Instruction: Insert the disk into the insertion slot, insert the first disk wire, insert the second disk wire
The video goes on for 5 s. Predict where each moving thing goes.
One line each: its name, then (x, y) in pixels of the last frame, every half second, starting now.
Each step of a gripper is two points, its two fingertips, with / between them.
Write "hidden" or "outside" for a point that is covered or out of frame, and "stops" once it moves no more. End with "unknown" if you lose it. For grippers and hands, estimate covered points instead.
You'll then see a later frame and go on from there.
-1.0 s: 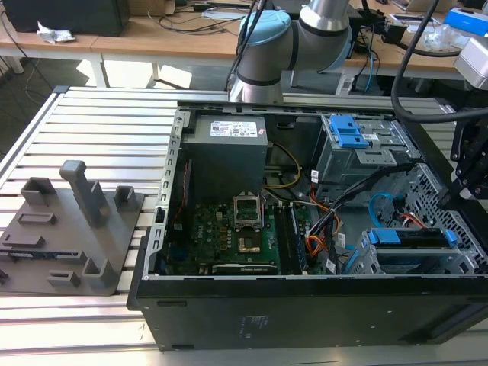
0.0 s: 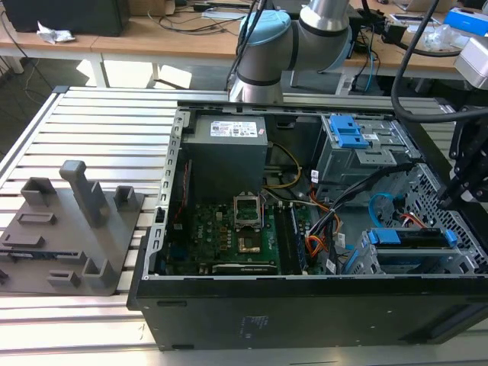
gripper: (452, 199)/(453, 200) (448, 193)/(456, 206) (427, 190)/(433, 203) (397, 190)/(402, 202) (391, 193)/(397, 206) (390, 197)/(397, 209) (391, 196)/(398, 208) (394, 201)/(396, 204) (394, 201)/(396, 205) (399, 211)/(401, 215) (403, 216)/(405, 220)

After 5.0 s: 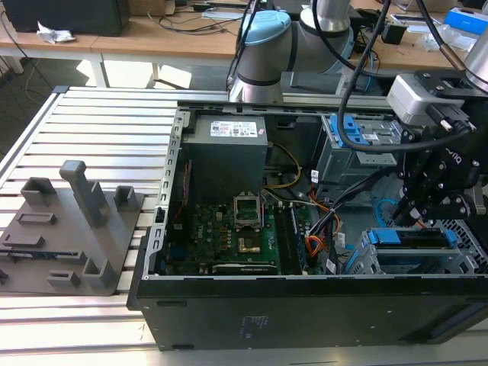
gripper: (403, 216)/(405, 220) (405, 219)/(408, 223) (410, 222)/(412, 226) (413, 223)/(416, 227) (414, 225)/(416, 229) (413, 227)/(415, 231) (413, 228)/(415, 232) (412, 226)/(418, 235) (417, 219)/(423, 228) (432, 207)/(432, 207) (434, 203)/(435, 203)

